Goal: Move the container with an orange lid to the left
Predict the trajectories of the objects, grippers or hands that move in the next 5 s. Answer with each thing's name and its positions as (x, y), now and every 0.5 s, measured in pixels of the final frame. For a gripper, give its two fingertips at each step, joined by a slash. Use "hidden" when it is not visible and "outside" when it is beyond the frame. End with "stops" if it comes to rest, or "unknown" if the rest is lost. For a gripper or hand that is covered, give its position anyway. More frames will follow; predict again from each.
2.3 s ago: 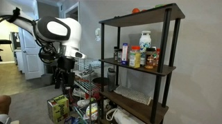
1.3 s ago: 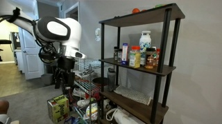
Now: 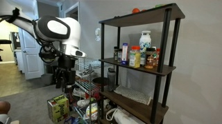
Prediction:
gripper: (67, 93)/(59, 89) (83, 71)/(74, 73) (99, 64)/(92, 66) (106, 57)/(101, 59) (106, 57)/(101, 59) (111, 57)/(106, 57) (120, 59)/(116, 59) (129, 57)/(125, 56) (135, 58)/(131, 56) (139, 58)/(135, 56) (140, 58)/(137, 56)

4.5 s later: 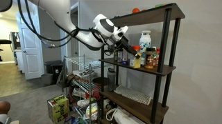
yellow spice container with orange lid: (135, 57) (131, 56) (126, 56) (118, 57) (109, 55) (105, 52) (104, 49) (108, 50) (110, 52) stops
gripper: (139, 58)/(135, 56) (140, 58)/(137, 56) (130, 57)/(127, 55) (122, 58)/(119, 57) (112, 55)/(109, 54) (106, 52)/(103, 51) (108, 49)/(104, 48) (112, 51)/(108, 50) (114, 52)/(110, 51) (116, 51)/(111, 50) (116, 52)/(111, 50)

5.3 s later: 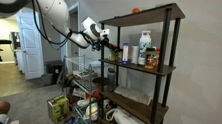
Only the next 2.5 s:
gripper: (116, 52)/(112, 50) (117, 52)/(112, 49) (115, 51)/(111, 49) (111, 52)/(106, 50) (109, 54)/(104, 51) (109, 55)/(104, 52)

